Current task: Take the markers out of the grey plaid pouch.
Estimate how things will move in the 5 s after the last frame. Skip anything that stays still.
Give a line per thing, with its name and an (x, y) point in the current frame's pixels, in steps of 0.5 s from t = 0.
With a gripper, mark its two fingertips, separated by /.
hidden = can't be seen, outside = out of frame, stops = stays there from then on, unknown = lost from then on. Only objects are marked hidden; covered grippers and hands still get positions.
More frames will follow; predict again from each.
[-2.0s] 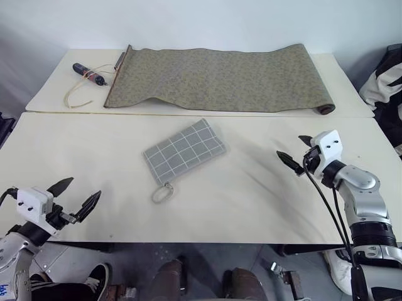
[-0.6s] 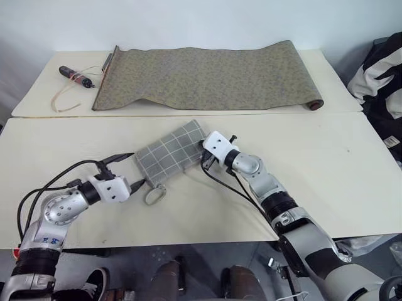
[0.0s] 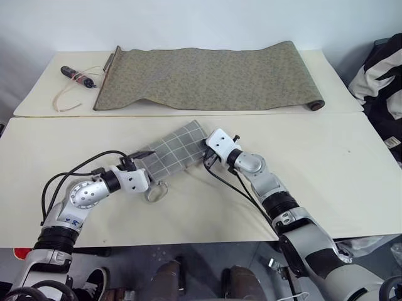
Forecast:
grey plaid pouch: (173, 153) (176, 145) (189, 148) (199, 150) (203, 152) (198, 159) (198, 158) (202, 159) (204, 160) (210, 161) (211, 160)
left gripper: (156, 152)/(155, 176) (159, 158)/(156, 165) (173, 159)/(170, 166) (183, 160)/(180, 166) (186, 162)/(182, 168) (171, 168)/(169, 172) (166, 166)/(166, 171) (169, 164)/(170, 170) (171, 163)/(174, 170) (178, 163)/(180, 171) (179, 161)/(182, 170)
right gripper: (202, 142)/(202, 155) (207, 139)/(202, 145) (194, 164)/(183, 174) (185, 177)/(174, 189) (195, 181)/(193, 183) (236, 163)/(234, 169) (235, 170)/(232, 179) (209, 166)/(207, 171) (185, 162)/(183, 165) (196, 159)/(193, 164) (197, 154)/(191, 161)

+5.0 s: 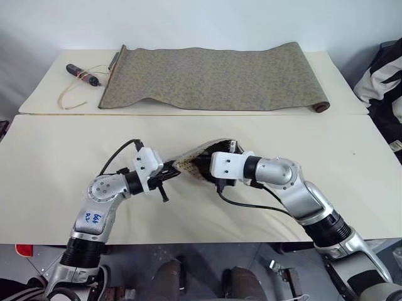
grey plaid pouch: (211, 160) (210, 158) (213, 156) (217, 155) (221, 152) (219, 160) (218, 163) (218, 163) (218, 160) stops
red and black marker: hidden hidden hidden (207, 154) (215, 157) hidden (216, 171) hidden (222, 172) (222, 171) (221, 166)
green highlighter: hidden hidden hidden hidden (207, 156) (209, 160) (210, 164) (213, 168) (215, 167) (215, 168) (213, 164)
left gripper: (179, 161)/(182, 170) (178, 161)/(181, 167) (181, 159)/(185, 165) (185, 157)/(188, 163) (187, 155)/(192, 161) (188, 157)/(192, 163) (187, 160)/(190, 166) (187, 159)/(190, 165) (186, 158)/(189, 165) stops
right gripper: (197, 154)/(191, 161) (195, 154)/(190, 160) (199, 153)/(195, 160) (203, 151)/(200, 160) (209, 150)/(207, 159) (205, 155)/(203, 163) (203, 158)/(201, 166) (204, 158)/(203, 167) (207, 156)/(206, 167) (208, 158)/(209, 167) (209, 159)/(209, 166)

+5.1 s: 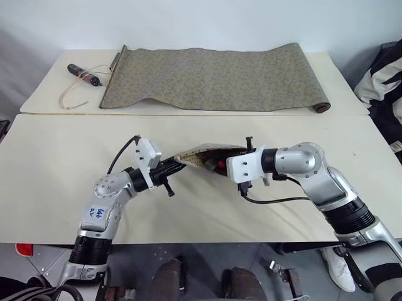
red and black marker: (221, 166) (222, 156) (252, 144) (308, 165) (296, 171) (293, 178) (293, 181) (291, 181) hidden hidden hidden
green highlighter: (212, 164) (211, 161) (212, 156) (211, 156) (212, 156) (212, 158) (215, 156) (215, 157) hidden hidden hidden
left gripper: (183, 157)/(187, 164) (182, 156)/(186, 163) (180, 153)/(184, 159) (180, 154)/(183, 160) (180, 154)/(183, 160) (180, 155)/(184, 161) (184, 152)/(188, 158) (187, 152)/(192, 157) (189, 155)/(193, 162) (190, 159)/(194, 166) (192, 160)/(195, 167)
right gripper: (209, 159)/(209, 166) (212, 147)/(211, 155) (244, 128)/(242, 139) (296, 150)/(292, 159) (277, 154)/(271, 165) (271, 126)/(261, 149) (229, 129)/(226, 155) (204, 150)/(205, 159) (204, 152)/(206, 161) (205, 154)/(207, 164) (206, 157)/(207, 165)

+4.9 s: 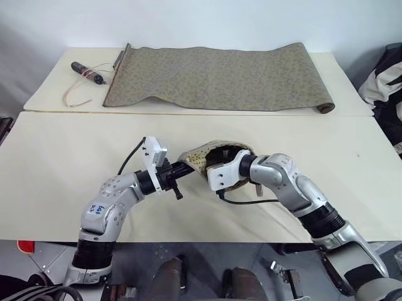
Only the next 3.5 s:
grey plaid pouch: (218, 163) (220, 157) (216, 154) (209, 149) (203, 144) (179, 145) (144, 143) (117, 141)
green highlighter: hidden hidden (220, 155) (245, 153) (273, 161) hidden hidden hidden
left gripper: (192, 162)/(195, 169) (192, 155)/(197, 160) (187, 155)/(192, 160) (178, 151)/(182, 156) (171, 149)/(175, 155) (150, 149)/(158, 157) (124, 150)/(137, 162) (103, 149)/(127, 166)
right gripper: (207, 157)/(207, 166) (205, 153)/(205, 161) (203, 147)/(202, 157) (231, 136)/(227, 151) (260, 140)/(253, 158) (254, 135)/(242, 159) (239, 139)/(227, 163) (232, 142)/(220, 165)

